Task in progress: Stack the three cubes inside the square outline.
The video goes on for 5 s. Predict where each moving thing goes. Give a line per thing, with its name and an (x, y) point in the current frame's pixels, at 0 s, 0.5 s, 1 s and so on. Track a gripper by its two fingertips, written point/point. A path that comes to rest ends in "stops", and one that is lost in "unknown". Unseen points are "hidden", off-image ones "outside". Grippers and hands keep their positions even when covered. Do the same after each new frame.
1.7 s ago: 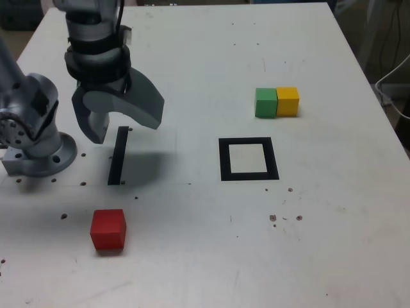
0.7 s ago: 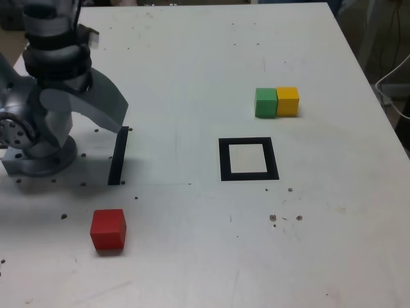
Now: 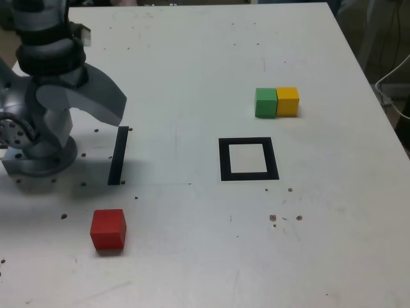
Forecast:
red cube: (108, 230) (108, 230) (108, 230) (108, 230) (108, 230) (108, 230) (109, 230) (110, 230) (110, 225) (128, 202) (160, 176)
gripper: (120, 141)/(59, 138) (121, 153)/(59, 149) (125, 167)/(61, 161) (127, 190)/(60, 186) (135, 212)/(70, 209) (137, 217)/(82, 215) (138, 226)/(95, 225) (132, 230)/(101, 230) (115, 227)/(100, 227) (133, 202)/(118, 202) (167, 173)/(153, 172)

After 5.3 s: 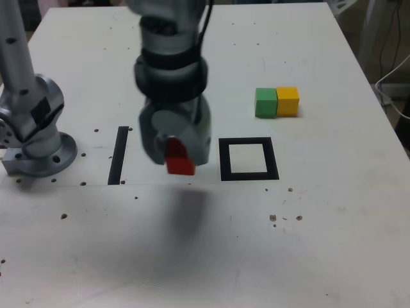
red cube: (180, 156) (212, 142) (233, 142) (244, 142) (244, 149) (244, 149) (245, 151) stops
gripper: (188, 157)/(174, 155) (218, 143)/(204, 142) (239, 144)/(226, 143) (250, 141)/(238, 140) (248, 150)/(235, 149) (248, 150)/(235, 149) (282, 154)/(234, 150) (286, 153)/(231, 147) (281, 140)/(225, 133) (261, 128)/(206, 115) (259, 110)/(205, 94)

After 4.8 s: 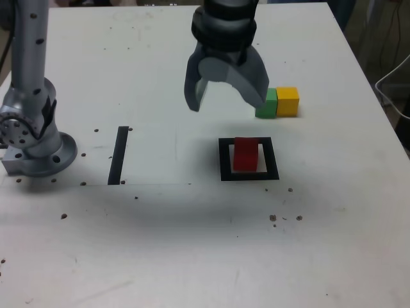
gripper: (257, 119)/(202, 103) (267, 92)/(214, 73) (282, 85)/(239, 55) (291, 99)/(264, 59) (302, 107)/(280, 67) (304, 111)/(284, 72) (303, 110)/(285, 75) (297, 112)/(283, 78) (299, 115)/(288, 84) (296, 110)/(288, 89) (294, 107)/(288, 91)

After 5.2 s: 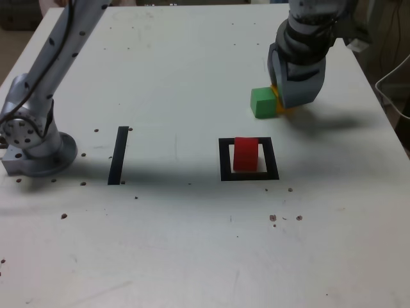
yellow cube: (284, 99) (283, 88) (285, 78) (264, 79) (234, 84) (227, 98) (232, 113) (243, 123) (250, 127) (244, 127) (243, 132)
gripper: (295, 107)/(288, 91) (297, 92)/(289, 79) (302, 74)/(291, 65) (272, 73)/(264, 68) (230, 73)/(219, 69) (229, 92)/(218, 90) (233, 100)/(222, 99) (242, 111)/(232, 110) (249, 121)/(240, 120) (242, 118)/(233, 116) (242, 124)/(233, 122)

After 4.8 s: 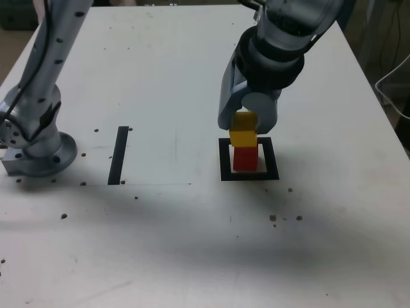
yellow cube: (243, 130) (242, 135) (245, 138) stops
gripper: (242, 120)/(234, 119) (248, 128)/(233, 124) (284, 137)/(230, 122) (286, 133)/(231, 118) (281, 125)/(225, 109) (271, 108)/(213, 95) (272, 92)/(218, 86) (275, 89)/(227, 87) (278, 99)/(235, 97) (271, 107)/(240, 106) (266, 107)/(244, 107)

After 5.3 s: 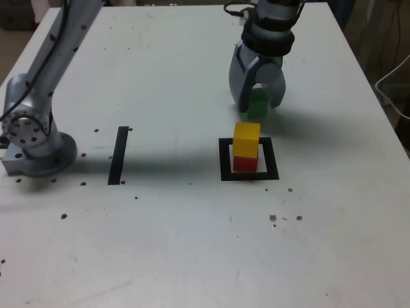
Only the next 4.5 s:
green cube: (258, 103) (257, 92) (255, 78) (251, 75) (242, 94) (240, 106) (243, 114) (245, 123) stops
gripper: (260, 108)/(245, 108) (256, 95)/(247, 95) (252, 77)/(242, 77) (254, 82)/(243, 80) (244, 98)/(233, 96) (244, 111)/(233, 108) (253, 121)/(236, 117) (269, 130)/(233, 121) (292, 127)/(232, 112) (289, 119)/(230, 105)

